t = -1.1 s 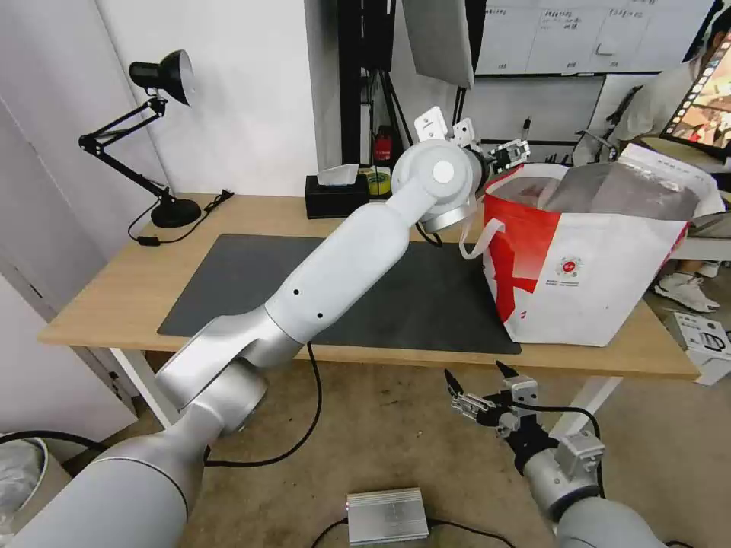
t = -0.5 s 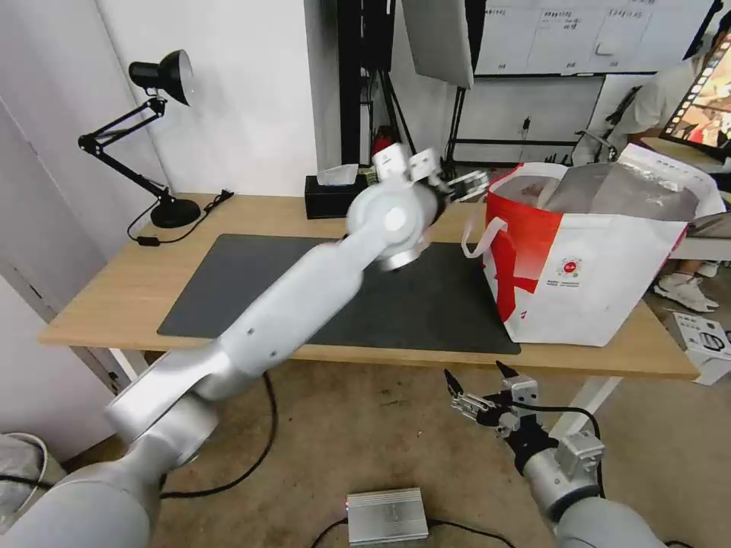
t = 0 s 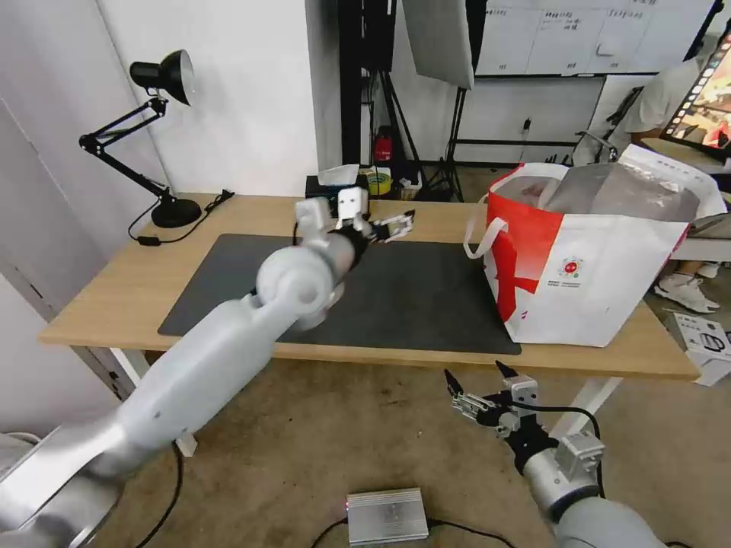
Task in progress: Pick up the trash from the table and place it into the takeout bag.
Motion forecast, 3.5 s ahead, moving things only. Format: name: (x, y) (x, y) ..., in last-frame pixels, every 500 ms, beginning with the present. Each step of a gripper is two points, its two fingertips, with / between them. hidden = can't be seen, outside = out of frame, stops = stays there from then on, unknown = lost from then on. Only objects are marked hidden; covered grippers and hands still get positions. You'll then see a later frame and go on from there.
robot's left gripper: (364, 219)/(411, 216) (304, 239)/(350, 249) (262, 268)/(308, 281) (240, 290)/(287, 300) (210, 317)/(258, 326) (194, 342)/(242, 347) (194, 357)/(243, 359) (196, 358)/(245, 360)

